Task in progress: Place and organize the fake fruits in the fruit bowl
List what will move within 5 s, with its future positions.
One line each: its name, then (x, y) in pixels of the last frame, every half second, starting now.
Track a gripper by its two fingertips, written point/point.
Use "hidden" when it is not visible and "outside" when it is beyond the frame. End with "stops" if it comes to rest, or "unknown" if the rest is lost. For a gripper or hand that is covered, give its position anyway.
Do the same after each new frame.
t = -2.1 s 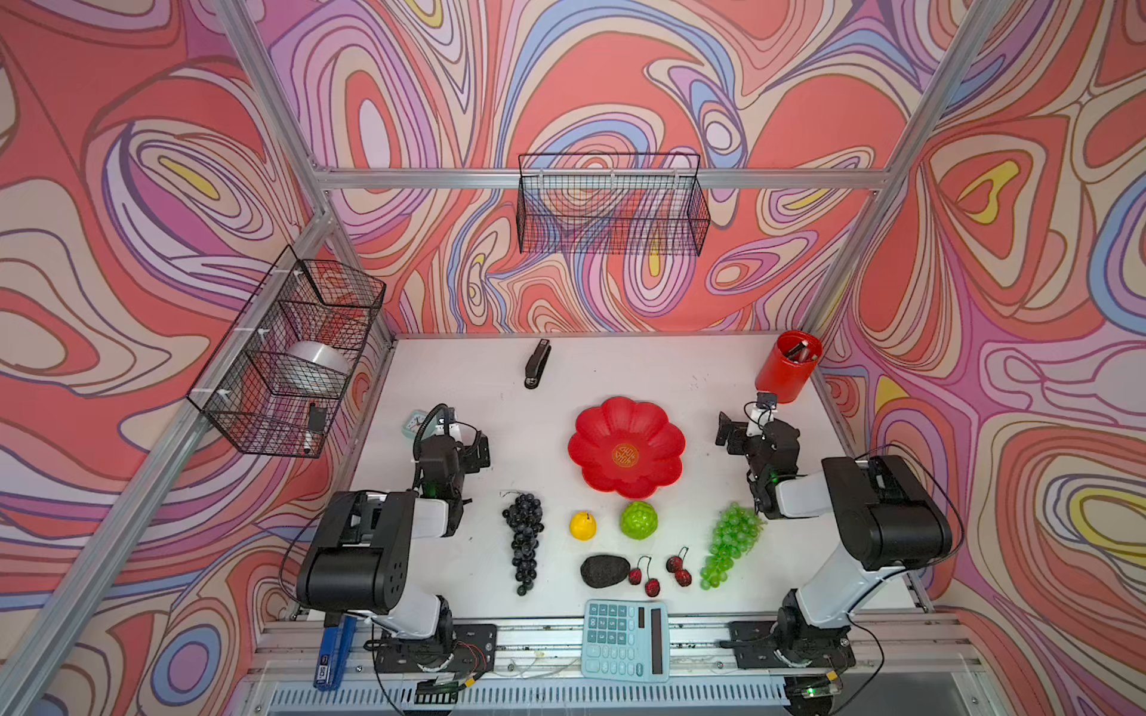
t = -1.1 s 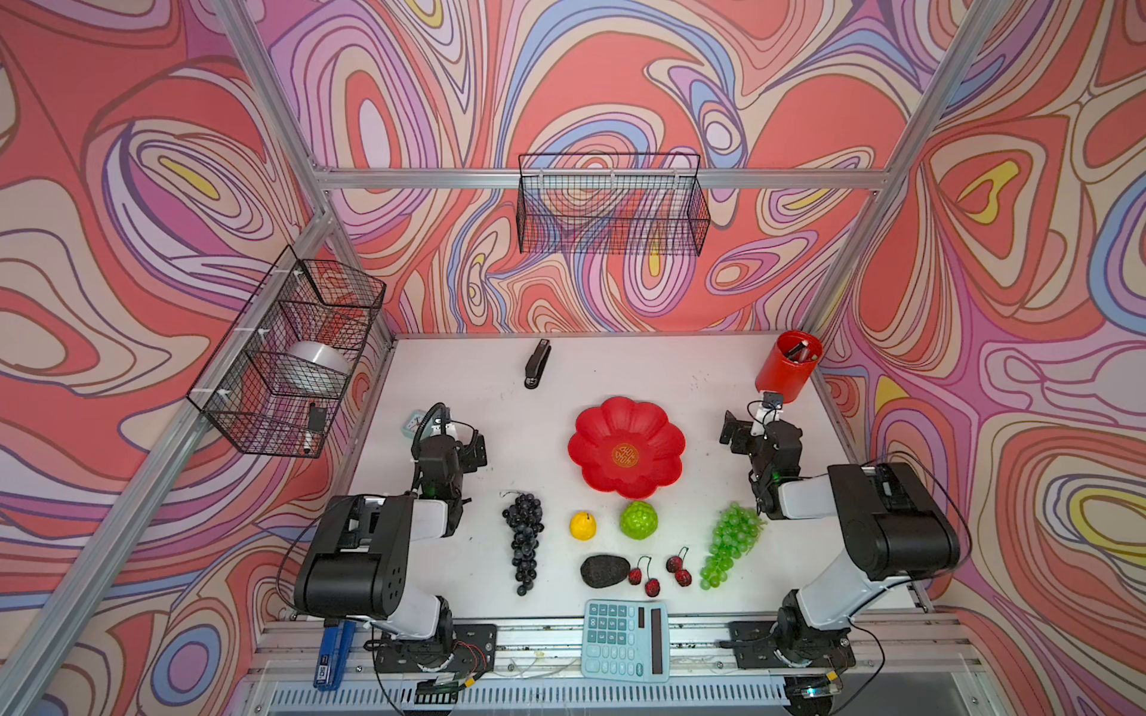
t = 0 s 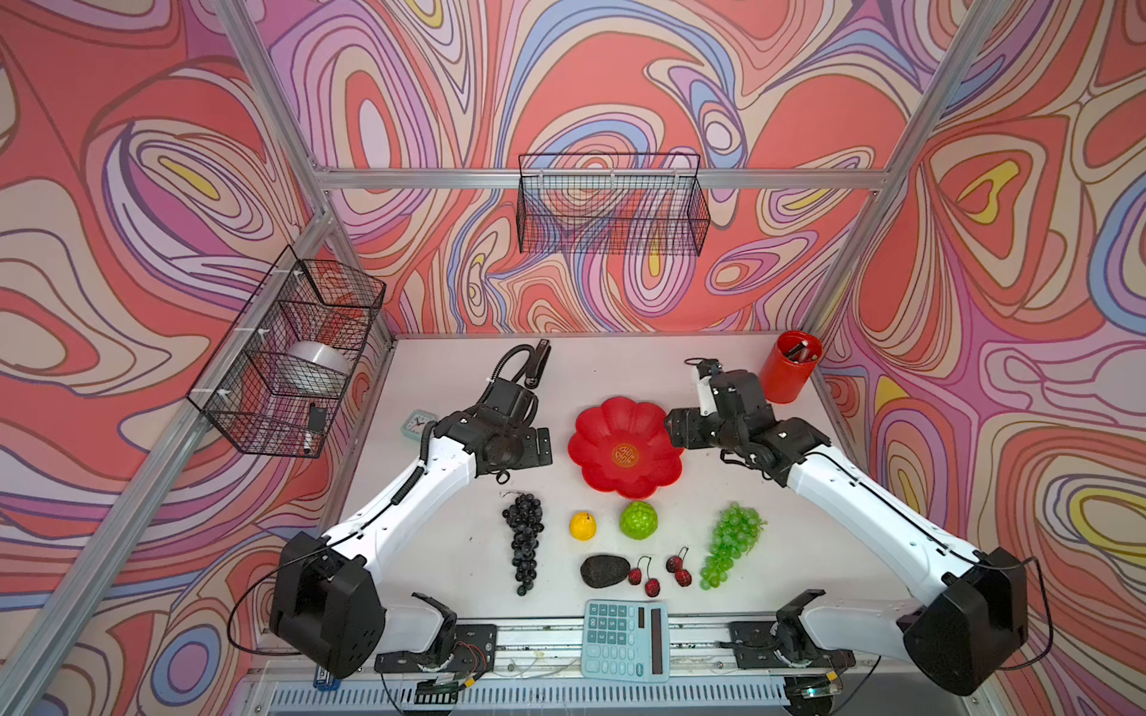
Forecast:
round green fruit: (639, 519) (639, 519) (639, 519) (641, 521) (652, 516) (650, 443) (641, 436) stops
robot's left gripper: (502, 458)/(546, 451) (514, 463)/(557, 453) (513, 462)/(557, 452) (511, 461)/(555, 451) (509, 456)/(553, 447) (506, 446)/(550, 436) (507, 448)/(552, 437) (513, 450)/(556, 440) (514, 454)/(558, 444) (528, 464)/(570, 458) (579, 502)/(617, 509)
robot's right gripper: (664, 422)/(699, 419) (624, 506)/(664, 497) (617, 518)/(656, 508) (619, 523)/(652, 514) (632, 529)/(663, 520) (629, 423)/(658, 419) (622, 435)/(650, 428) (617, 436)/(643, 429) (613, 437)/(646, 427) (612, 420)/(647, 409) (632, 392)/(672, 380)

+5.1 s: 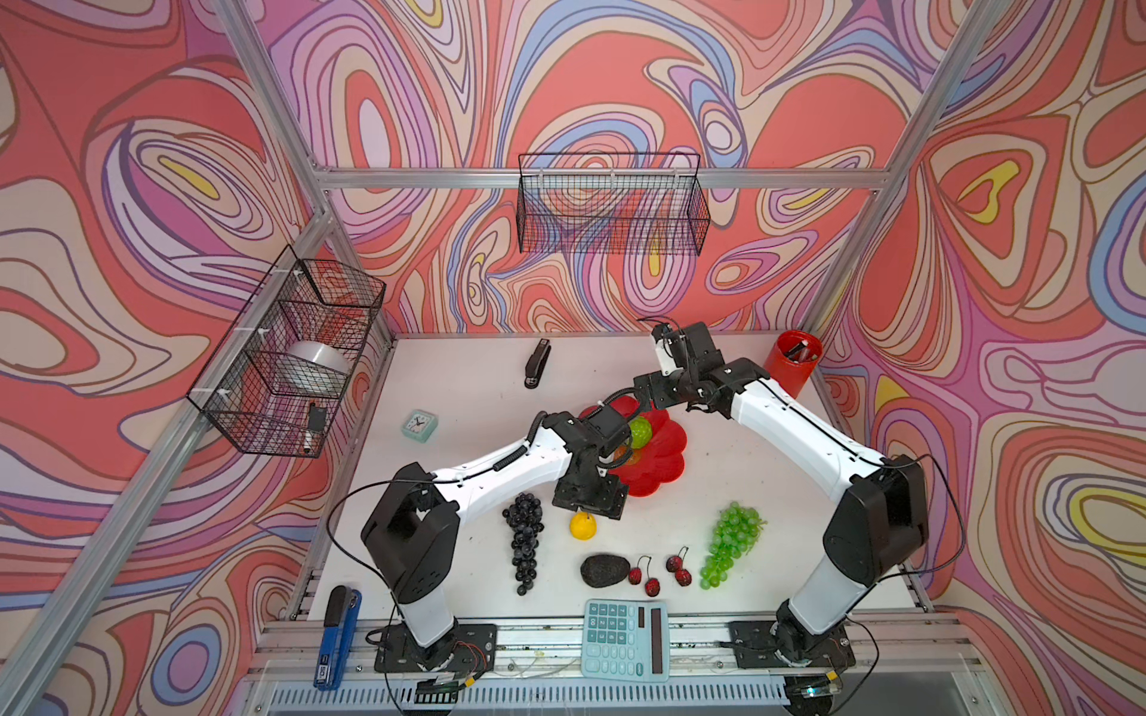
small yellow fruit: (584, 524) (584, 524) (584, 524) (584, 524) (582, 518) (588, 472) (600, 433) stops
robot's left gripper: (579, 509)/(618, 517) (570, 523)/(606, 532) (570, 530)/(600, 537) (574, 529)/(594, 532) (575, 524)/(595, 527) (571, 472)/(592, 471) (601, 427)/(620, 426) (600, 436)/(618, 434) (600, 440)/(624, 436) (598, 434)/(628, 429) (567, 437)/(599, 433)
robot's right gripper: (635, 392)/(676, 381) (633, 397)/(672, 389) (631, 400)/(669, 391) (631, 401)/(668, 393) (630, 400)/(667, 392) (626, 396)/(662, 389) (633, 406)/(670, 398) (636, 415)/(672, 408) (637, 413)/(674, 406) (639, 415)/(675, 407) (622, 431)/(656, 417)

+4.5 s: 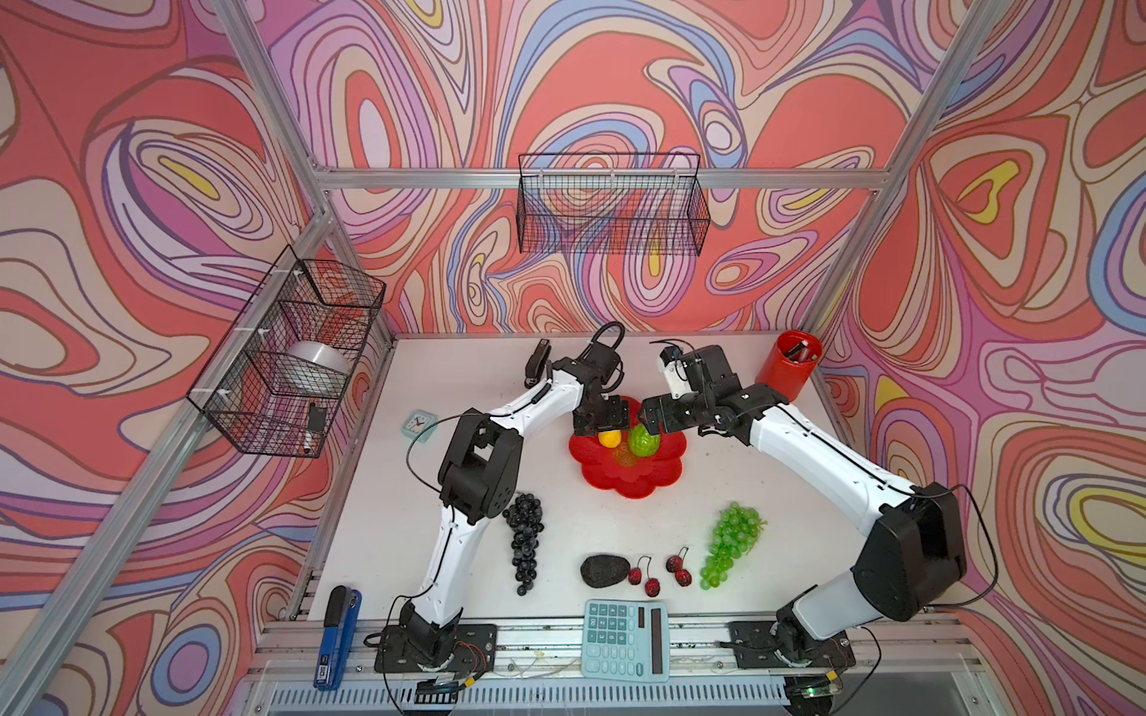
dark avocado: (605, 571) (605, 571) (605, 571) (605, 571) (605, 566) (609, 532) (633, 470) (636, 467) stops
robot's left gripper: (597, 433)/(628, 428) (565, 439)/(596, 436) (528, 449)/(561, 441) (517, 452)/(549, 441) (517, 454)/(548, 443) (514, 453)/(546, 441) (509, 449)/(541, 436) (509, 449)/(540, 436) (507, 452)/(539, 438) (504, 453)/(539, 439) (503, 459)/(534, 447)
robot's right gripper: (639, 415)/(675, 407) (619, 435)/(653, 421) (592, 539)/(618, 508) (593, 587)/(611, 548) (596, 581)/(608, 554) (584, 543)/(596, 519) (624, 473)/(636, 452) (629, 474)/(639, 454) (630, 477)/(640, 456) (627, 476)/(640, 448) (611, 456)/(628, 430)

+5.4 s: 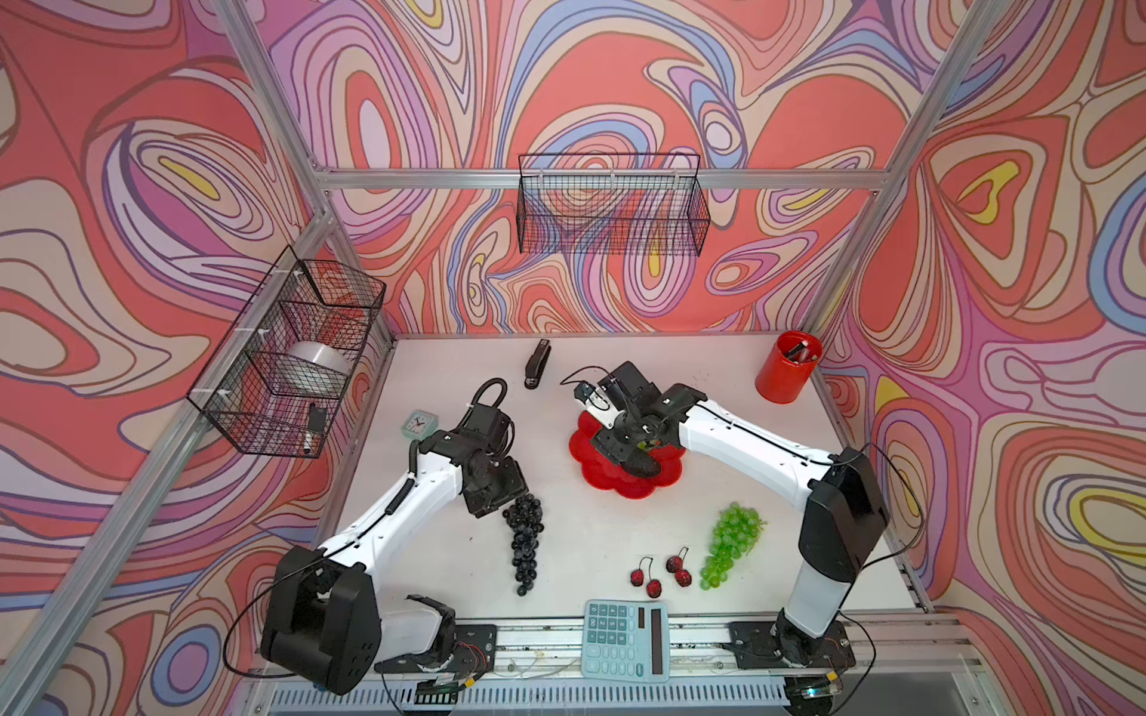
black grape bunch: (523, 537) (523, 537) (523, 537) (523, 537) (523, 537) (522, 532) (520, 521) (518, 506) (525, 445) (580, 441) (598, 433)
robot's left gripper: (499, 506)/(524, 492) (505, 501)/(525, 487) (509, 494)/(525, 482) (513, 486)/(527, 476) (517, 480)/(528, 471) (521, 477)/(524, 474) (518, 472)/(518, 472) (511, 452)/(511, 452) (525, 413)/(525, 413) (589, 390)/(589, 390) (615, 391)/(615, 391)
robot's right gripper: (597, 448)/(617, 424) (592, 455)/(611, 432) (601, 461)/(618, 437) (600, 473)/(615, 448) (600, 478)/(615, 452) (600, 483)/(615, 457) (601, 481)/(615, 455) (597, 457)/(614, 431) (618, 410)/(641, 393) (637, 396)/(662, 384) (644, 393)/(670, 382)

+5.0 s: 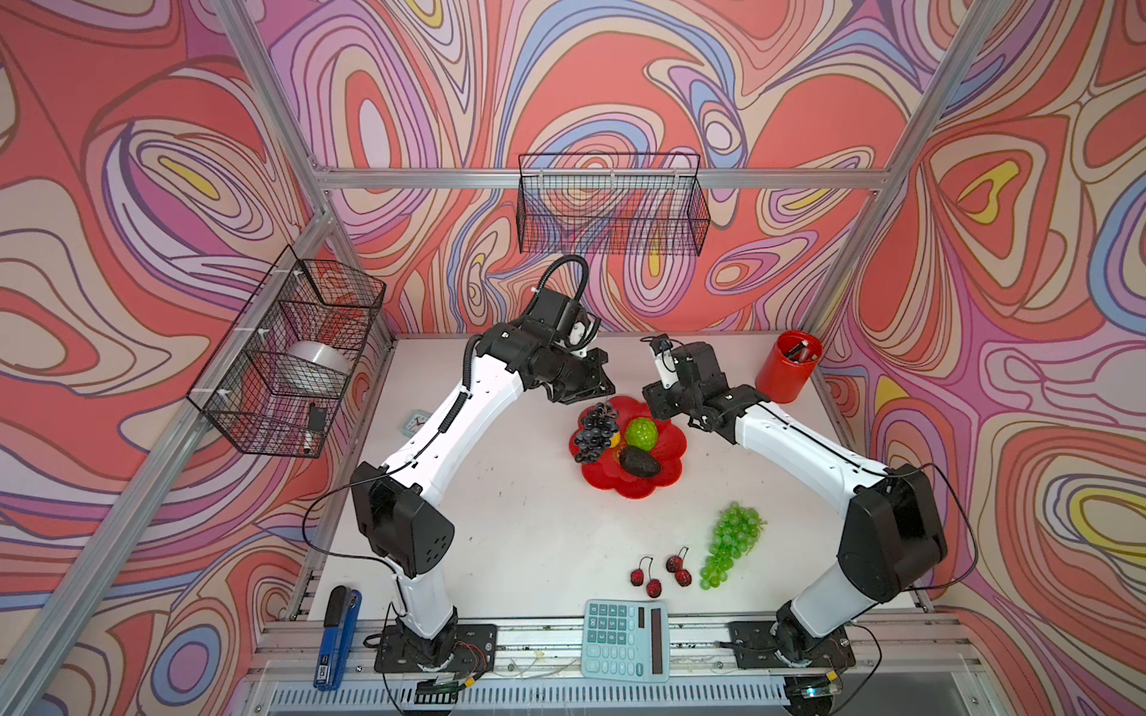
black grape bunch: (596, 433) (621, 436) (626, 449) (634, 454) (635, 459) (638, 461) (631, 463) (615, 460) stops
robot's left gripper: (614, 391)/(614, 391) (630, 399)/(630, 399) (640, 409)/(640, 409) (649, 416)/(649, 416) (654, 424)/(654, 424) (653, 430)/(653, 430) (641, 433)/(641, 433) (623, 424)/(623, 424) (616, 425)/(616, 425) (610, 421)/(611, 421) (596, 419)/(612, 409)

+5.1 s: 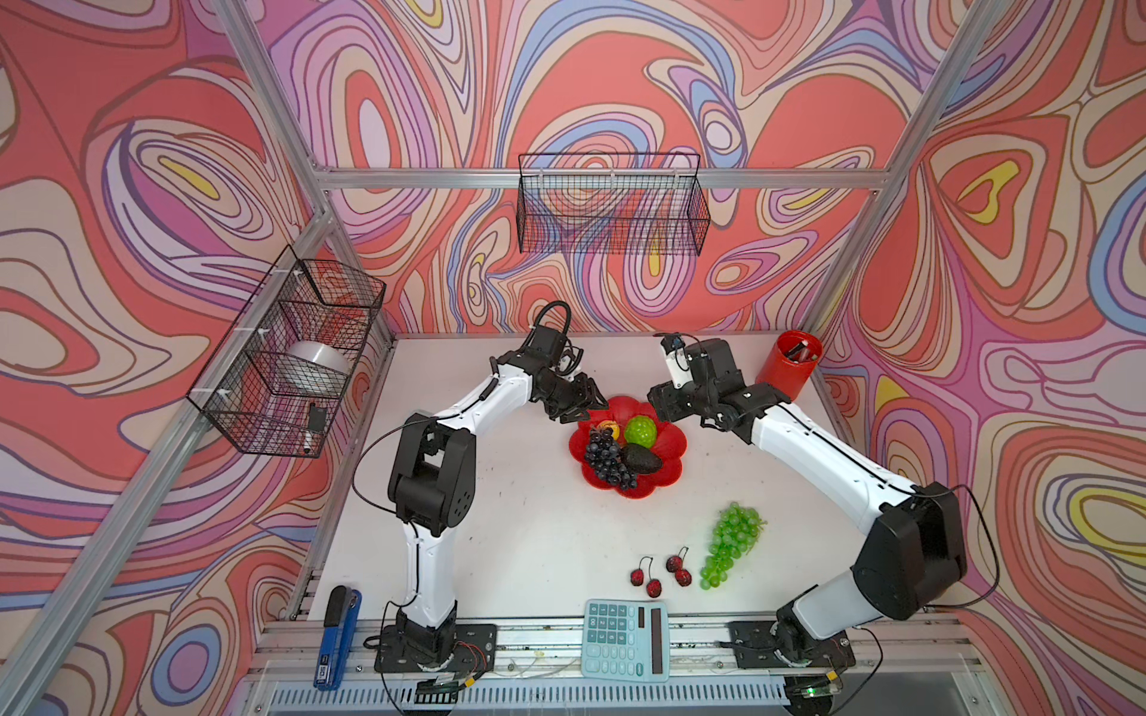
robot's left gripper: (592, 416)/(609, 407) (570, 419)/(590, 413) stops
robot's right gripper: (649, 397)/(677, 386) (712, 401)/(739, 409) (737, 457)/(765, 481) (754, 481)/(773, 513) (746, 491)/(761, 523) (747, 498)/(763, 529) (746, 494)/(761, 525) (739, 473)/(750, 499) (752, 466)/(768, 498) (746, 501)/(760, 543) (741, 504)/(752, 546)

